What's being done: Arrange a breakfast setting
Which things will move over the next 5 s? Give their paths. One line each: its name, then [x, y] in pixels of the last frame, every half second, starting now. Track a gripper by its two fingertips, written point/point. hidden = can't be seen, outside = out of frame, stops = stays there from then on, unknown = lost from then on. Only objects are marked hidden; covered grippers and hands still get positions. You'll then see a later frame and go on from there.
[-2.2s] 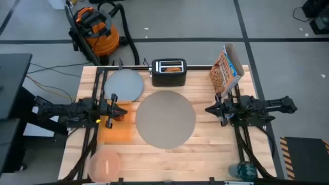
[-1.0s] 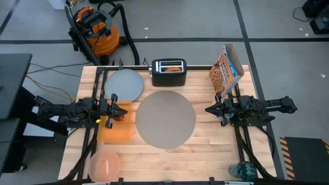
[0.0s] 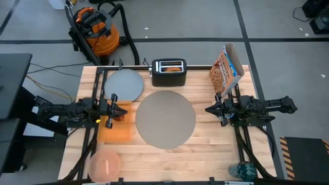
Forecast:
robot's right gripper: [205, 110]/[205, 109] [205, 110]/[205, 109] [205, 110]/[205, 109] [205, 110]/[205, 109] [205, 110]/[205, 109] [205, 110]/[205, 109] [205, 110]/[205, 109] [205, 110]/[205, 109] [205, 107]/[205, 106] [208, 107]/[208, 107] [195, 109]/[195, 108]

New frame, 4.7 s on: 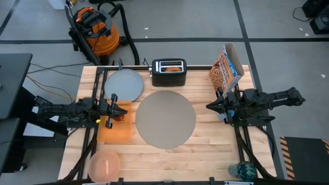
blue-gray plate: [124, 86] [124, 86] [124, 86] [124, 86] [124, 86] [124, 86] [124, 86] [124, 86] [123, 85] [121, 84] [126, 78]
robot's left gripper: [128, 112]/[128, 113] [128, 112]/[128, 113] [127, 107]/[127, 109] [126, 100]/[126, 101] [137, 91]/[138, 91] [139, 91]/[139, 91] [137, 94]/[140, 96] [137, 94]/[140, 97] [138, 95]/[138, 95] [135, 91]/[136, 92] [134, 85]/[135, 85]
robot's right gripper: [205, 107]/[205, 106] [189, 112]/[189, 111] [171, 107]/[171, 106] [163, 98]/[164, 96] [164, 94]/[166, 90] [171, 98]/[173, 93] [171, 100]/[172, 95] [171, 100]/[172, 95] [171, 100]/[172, 94] [172, 98]/[173, 92] [178, 99]/[179, 93]

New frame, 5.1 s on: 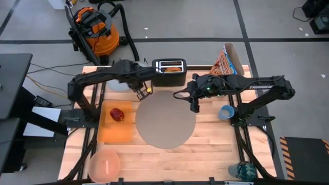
blue-gray plate: [127, 77] [143, 111] [157, 138] [157, 147] [155, 148] stops
robot's left gripper: [137, 87]/[137, 87] [140, 124]/[140, 125] [147, 155]/[147, 156] [143, 162]/[143, 163] [140, 165]/[139, 167] [138, 158]/[135, 163] [154, 131]/[154, 136] [147, 89]/[148, 94] [127, 70]/[129, 75] [127, 65]/[128, 70] [127, 66]/[129, 71]
robot's right gripper: [181, 98]/[182, 92] [189, 101]/[189, 94] [190, 136]/[191, 130] [195, 156]/[196, 150] [190, 152]/[191, 146] [184, 136]/[186, 129] [179, 99]/[181, 91] [167, 70]/[169, 60] [167, 73]/[168, 66] [171, 71]/[172, 66] [172, 72]/[172, 69]

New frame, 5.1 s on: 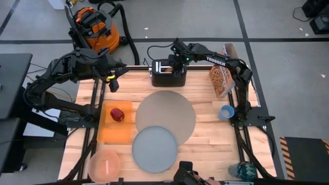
bagel half: [173, 70] [173, 68] [173, 63] [163, 96] [160, 134] [153, 147] [154, 150] stops
robot's left gripper: [127, 66]/[129, 71] [127, 66]/[129, 70] [127, 65]/[129, 70] [131, 79]/[133, 83] [130, 112]/[130, 117] [120, 133]/[119, 138] [120, 137]/[119, 143] [117, 134]/[117, 139] [108, 132]/[110, 140] [136, 128]/[138, 135] [142, 136]/[140, 145]
robot's right gripper: [172, 72]/[172, 69] [172, 71]/[172, 70] [174, 64]/[174, 62] [169, 98]/[168, 96] [164, 137]/[163, 136] [156, 155]/[156, 154] [156, 157]/[156, 156] [163, 157]/[160, 153] [159, 152]/[157, 143] [156, 141]/[156, 132] [179, 149]/[178, 140]

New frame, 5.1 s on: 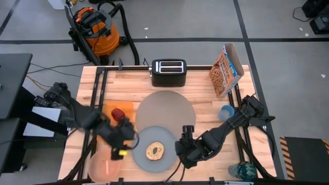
translucent pink bowl: [104, 166] [104, 166] [104, 166] [104, 166] [104, 166] [105, 166] [116, 159] [153, 127] [169, 107] stops
robot's left gripper: [133, 141]/[132, 149] [116, 162]/[118, 171] [115, 171]/[118, 179] [114, 172]/[118, 179] [115, 176]/[116, 177] [116, 184]/[116, 184] [129, 179]/[130, 179] [158, 137]/[159, 137] [166, 121]/[166, 122] [164, 118]/[164, 119] [163, 118]/[163, 122]
robot's right gripper: [181, 149]/[180, 140] [181, 152]/[181, 143] [182, 153]/[182, 144] [182, 153]/[181, 143] [182, 152]/[181, 143] [185, 150]/[182, 141] [190, 159]/[187, 150] [198, 166]/[197, 156] [194, 165]/[193, 155] [193, 164]/[193, 154] [197, 169]/[197, 158]

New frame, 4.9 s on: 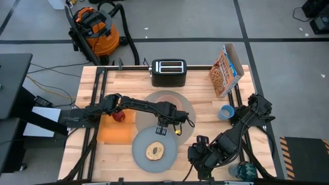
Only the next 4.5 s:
red apple: [118, 115] [118, 115] [118, 115] hidden hidden hidden hidden hidden hidden [144, 100]
robot's left gripper: [164, 119]/[163, 122] [156, 117]/[156, 124] [134, 138]/[132, 146] [121, 129]/[119, 135] [124, 121]/[120, 126] [126, 119]/[124, 123] [124, 118]/[122, 122] [124, 119]/[124, 120] [123, 116]/[123, 116] [145, 106]/[145, 107]
robot's right gripper: [196, 167]/[195, 157] [199, 171]/[199, 160] [196, 172]/[195, 161] [184, 164]/[184, 153] [173, 154]/[175, 144] [171, 155]/[173, 146] [172, 158]/[174, 148] [172, 158]/[174, 148] [174, 161]/[175, 151] [173, 157]/[175, 148]

